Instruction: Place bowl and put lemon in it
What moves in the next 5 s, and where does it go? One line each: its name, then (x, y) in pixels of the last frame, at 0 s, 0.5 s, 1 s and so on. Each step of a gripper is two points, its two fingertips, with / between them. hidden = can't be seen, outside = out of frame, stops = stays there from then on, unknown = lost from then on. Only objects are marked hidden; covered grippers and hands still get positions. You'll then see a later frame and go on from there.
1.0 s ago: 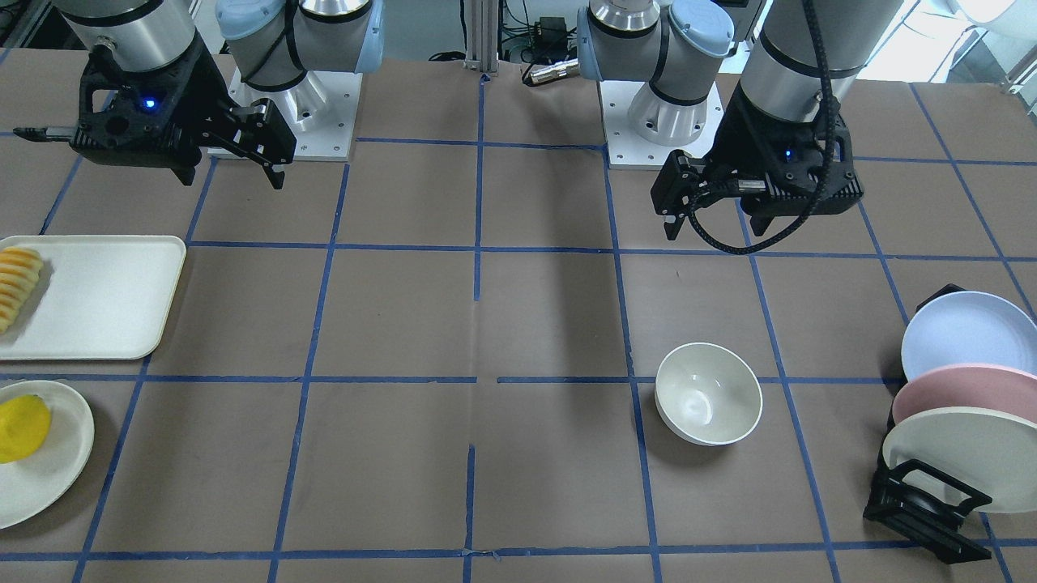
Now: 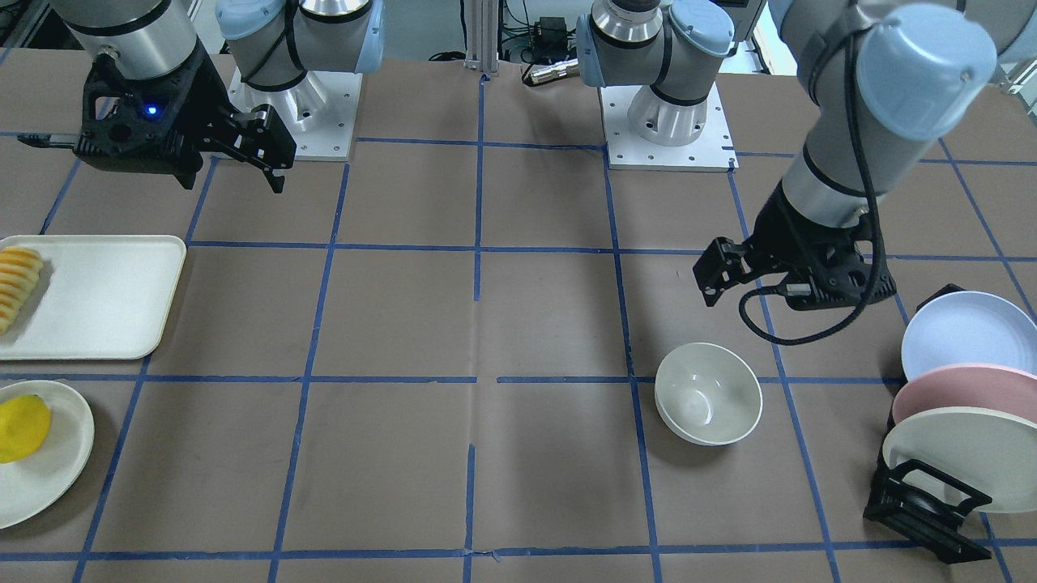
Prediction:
white bowl: (708, 394) (708, 394) (707, 392) (706, 389) (695, 386) (610, 379) (525, 372) (468, 368) stops
yellow lemon: (19, 428) (19, 428) (19, 428) (19, 428) (19, 428) (19, 428) (19, 428) (36, 422) (88, 405) (139, 388) (246, 372)
robot's left gripper: (781, 291)/(709, 298) (800, 353)/(738, 357) (782, 389)/(724, 388) (774, 402)/(729, 399) (744, 391)/(743, 391) (705, 389)/(705, 389) (572, 380)/(572, 380) (513, 371)/(513, 371) (515, 372)/(515, 372) (553, 375)/(507, 372) (645, 329)/(576, 327)
robot's right gripper: (279, 189)/(198, 185) (246, 203)/(166, 196) (135, 281)/(57, 276) (68, 369)/outside (39, 408)/outside (37, 425)/outside (51, 431)/outside (46, 429)/outside (21, 411)/outside (107, 389)/(53, 383) (298, 360)/(246, 354)

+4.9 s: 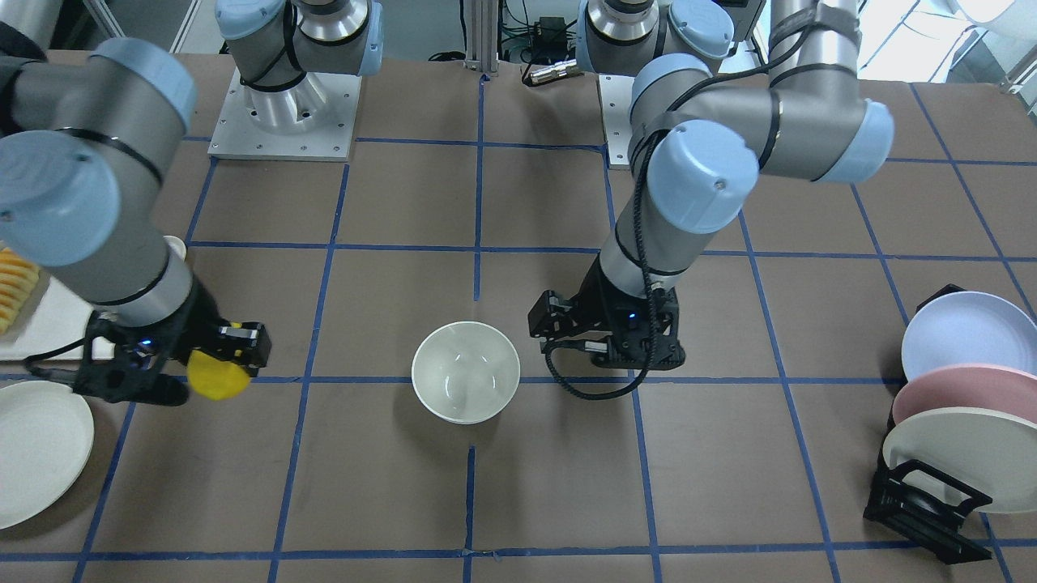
yellow lemon: (217, 372) (321, 371) (426, 370) (456, 373) (464, 378) stops
robot's left gripper: (615, 348)/(548, 345) (705, 267)/(631, 267) (723, 237)/(646, 238) (723, 237)/(646, 238) (718, 242)/(642, 244) (720, 236)/(644, 238) (721, 231)/(645, 233) (722, 221)/(646, 223) (729, 220)/(652, 222) stops
robot's right gripper: (253, 368)/(199, 362) (383, 346)/(333, 342) (463, 359)/(416, 358) (481, 368)/(436, 368) (483, 372)/(439, 371) (489, 375)/(446, 375) (487, 376)/(444, 375) (489, 366)/(426, 365) (412, 334)/(342, 326) (302, 257)/(225, 243) (272, 214)/(192, 201)

